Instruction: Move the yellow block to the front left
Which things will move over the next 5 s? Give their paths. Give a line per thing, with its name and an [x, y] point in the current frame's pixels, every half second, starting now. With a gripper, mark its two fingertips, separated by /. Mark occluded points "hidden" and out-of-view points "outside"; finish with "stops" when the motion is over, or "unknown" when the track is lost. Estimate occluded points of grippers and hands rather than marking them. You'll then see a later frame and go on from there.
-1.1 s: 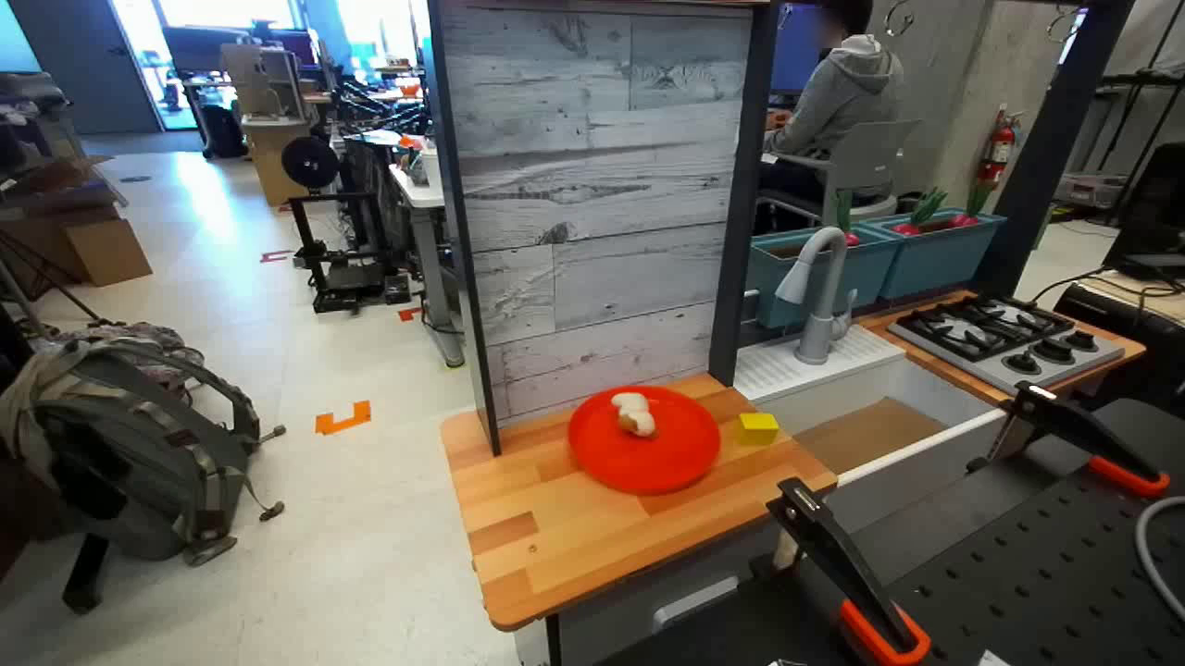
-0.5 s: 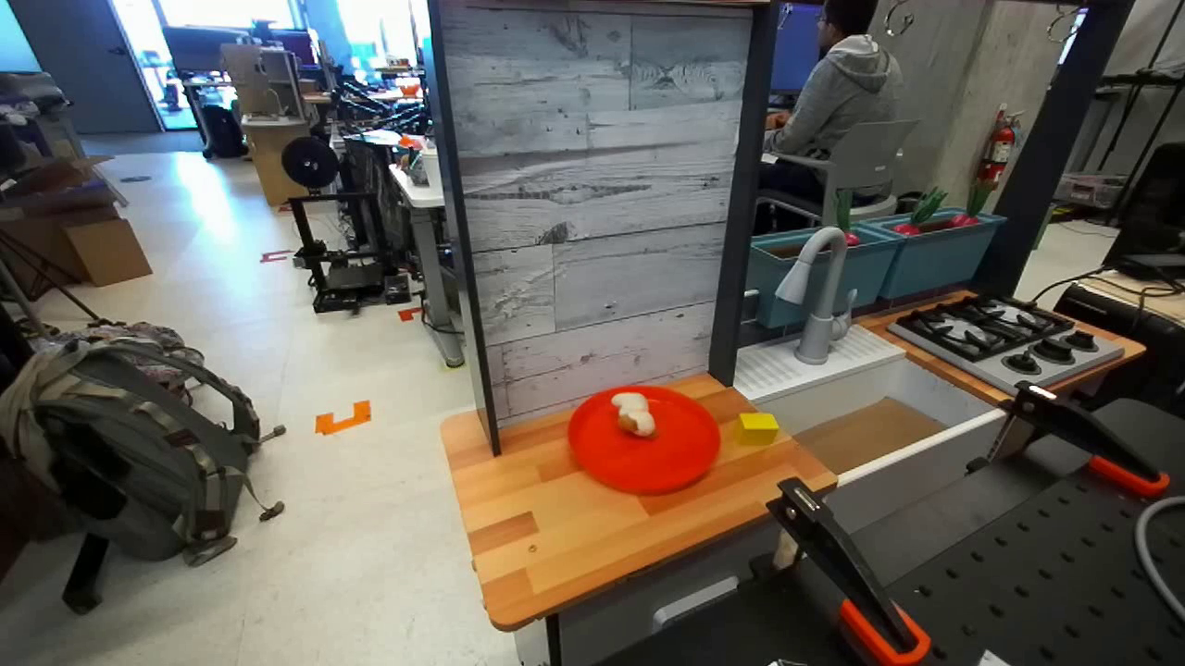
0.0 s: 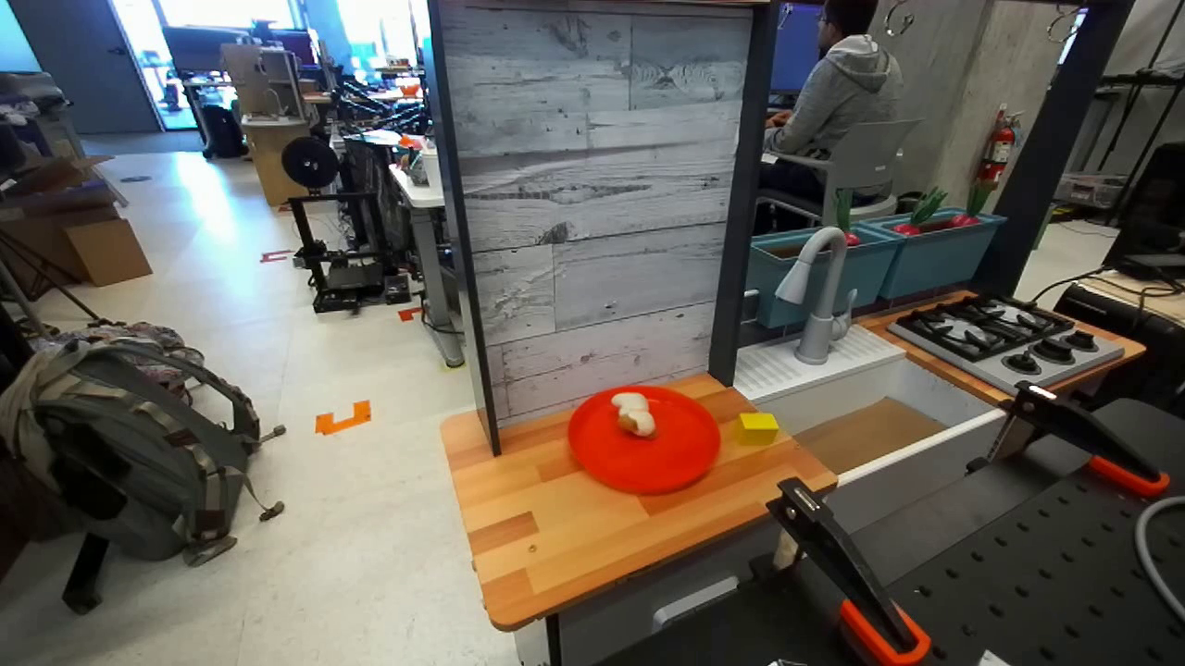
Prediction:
gripper: outside outside [1076, 111]/[1000, 117] [965, 263]/[891, 264] [909, 357]/[838, 352] [856, 403]/[789, 398] [813, 419]/[748, 419] [795, 426]/[731, 426] [794, 425]/[730, 425] [790, 428]/[737, 428] [781, 431]/[750, 431]

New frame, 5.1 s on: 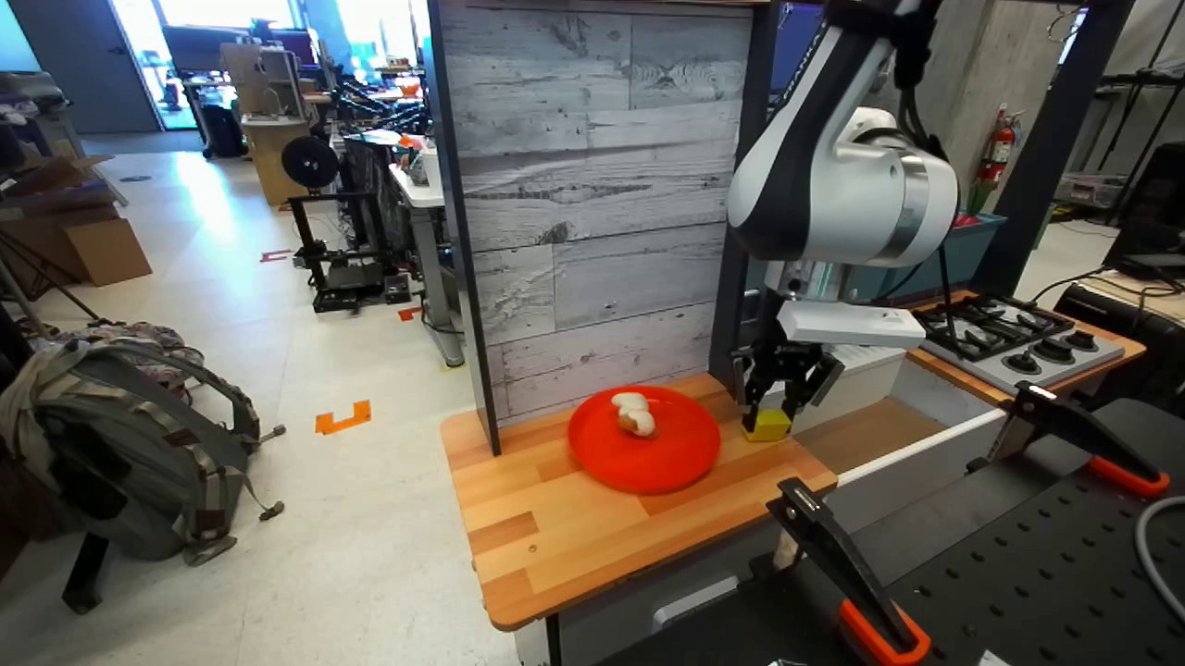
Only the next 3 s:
yellow block: [767, 426] [746, 396] [692, 409] [664, 453] [671, 486] [684, 497] [679, 488]
gripper: [782, 429]/[750, 429] [762, 400]/[729, 401] [704, 408]/[669, 414] [677, 456]/[642, 469] [690, 483]/[657, 498] [703, 498]/[671, 514] [696, 483]/[664, 497]

